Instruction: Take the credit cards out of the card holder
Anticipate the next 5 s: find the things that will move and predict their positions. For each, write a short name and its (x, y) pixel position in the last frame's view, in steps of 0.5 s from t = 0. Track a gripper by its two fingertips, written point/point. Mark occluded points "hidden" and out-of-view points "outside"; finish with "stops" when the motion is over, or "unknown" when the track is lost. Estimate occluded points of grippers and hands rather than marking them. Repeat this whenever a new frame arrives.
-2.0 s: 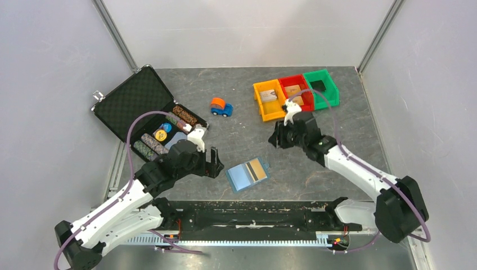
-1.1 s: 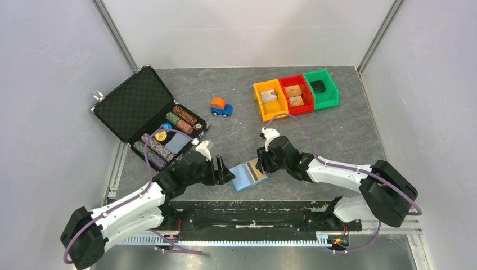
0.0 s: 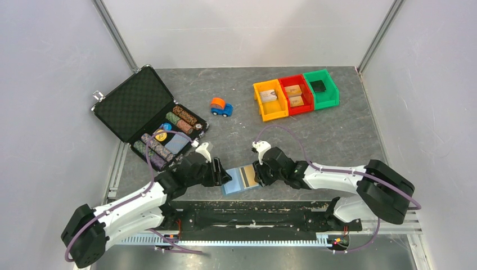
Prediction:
robot's left gripper: (221, 178)/(231, 178) (228, 175)/(237, 174) (231, 175)/(239, 174) (232, 177)/(239, 176) (233, 177)/(239, 175) (233, 177)/(239, 176) (234, 177)/(239, 176) (235, 178)/(239, 177) (228, 174)/(233, 173) (217, 181)/(222, 180) (219, 181)/(224, 180)
robot's right gripper: (256, 179)/(260, 176) (253, 176)/(256, 174) (252, 177)/(254, 176) (252, 178)/(253, 178) (252, 177)/(254, 177) (251, 179)/(253, 178) (250, 180)/(250, 180) (250, 181)/(250, 181) (250, 178)/(250, 178) (248, 179)/(249, 178) (246, 179)/(247, 178)

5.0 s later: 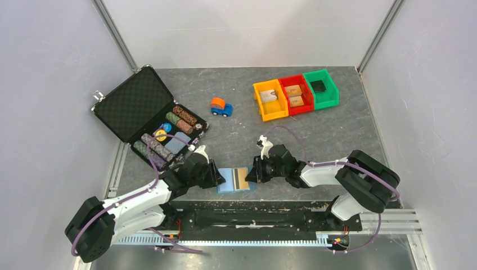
robot's left gripper: (219, 181)/(224, 180) (220, 182)/(224, 181) (219, 177)/(224, 176) (228, 176)/(233, 174) (231, 175)/(236, 174) (231, 177)/(236, 176) (231, 178)/(235, 177) (231, 178)/(235, 177) (231, 179)/(233, 179) stops

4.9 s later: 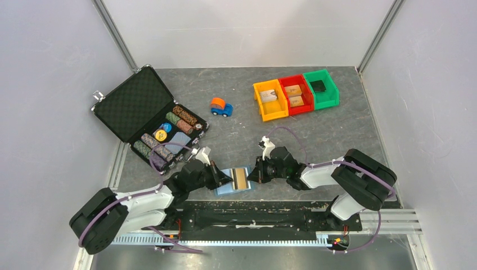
robot's left gripper: (232, 179)/(232, 179) (227, 181)/(227, 181) (226, 178)/(226, 178) (227, 177)/(227, 177) (228, 177)/(228, 177) (228, 177)/(228, 177) (223, 167)/(227, 165) (213, 162)/(221, 161) (215, 159)/(226, 165) (227, 170)/(234, 178) (232, 178)/(235, 182)
robot's right gripper: (248, 177)/(248, 177) (249, 178)/(249, 178) (242, 177)/(247, 171) (240, 191)/(243, 179) (230, 190)/(233, 178) (231, 187)/(233, 179) (235, 180)/(235, 180) (239, 169)/(239, 169) (239, 174)/(239, 174) (243, 179)/(243, 179) (243, 178)/(243, 178)

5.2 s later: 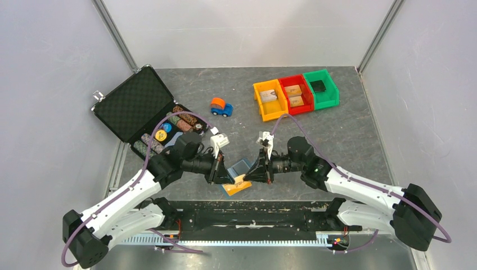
orange credit card: (237, 185) (242, 175) (247, 166) (250, 160) (254, 149) (259, 137) (273, 116) (287, 95) (293, 84) stops
robot's left gripper: (234, 181)/(234, 181) (238, 175)/(238, 175) (244, 163)/(244, 163) (246, 162)/(246, 162) (233, 160)/(243, 165) (214, 154)/(229, 163) (202, 154)/(218, 165) (208, 157)/(224, 168) stops
robot's right gripper: (243, 178)/(243, 178) (254, 162)/(258, 156) (258, 158)/(259, 154) (260, 160)/(260, 160) (261, 158)/(261, 158) (271, 135)/(271, 135) (301, 99)/(301, 99) (303, 83)/(303, 83) (298, 83)/(298, 83) (296, 86)/(296, 86) (296, 86)/(297, 86)

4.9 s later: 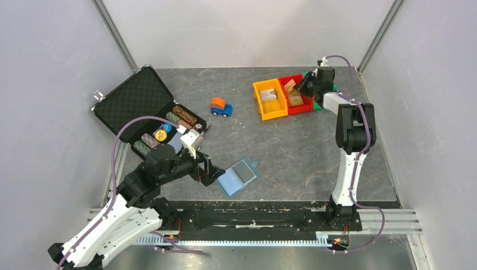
robot's left gripper: (210, 158)/(224, 169) (210, 158)/(224, 169) (210, 158)/(225, 169) (211, 158)/(225, 169) (206, 157)/(223, 164) (211, 175)/(226, 176) (217, 183)/(226, 182) (221, 182)/(227, 182) stops
robot's right gripper: (296, 87)/(296, 87) (298, 86)/(298, 86) (299, 84)/(299, 84) (302, 76)/(305, 77) (298, 88)/(302, 89) (269, 151)/(274, 149) (251, 170)/(257, 167) (249, 172)/(255, 168) (251, 170)/(258, 166) (250, 171)/(254, 169) (249, 169)/(252, 167)

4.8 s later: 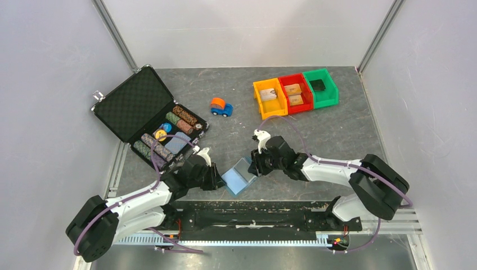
robot's right gripper: (249, 170)/(252, 168) (249, 169)/(250, 168) (246, 170)/(249, 167) (245, 170)/(248, 167) (252, 170)/(257, 167) (252, 171)/(256, 168) (252, 171)/(255, 169) (249, 170)/(252, 168) (245, 173)/(248, 170) (242, 176)/(245, 172) (240, 182)/(243, 178)

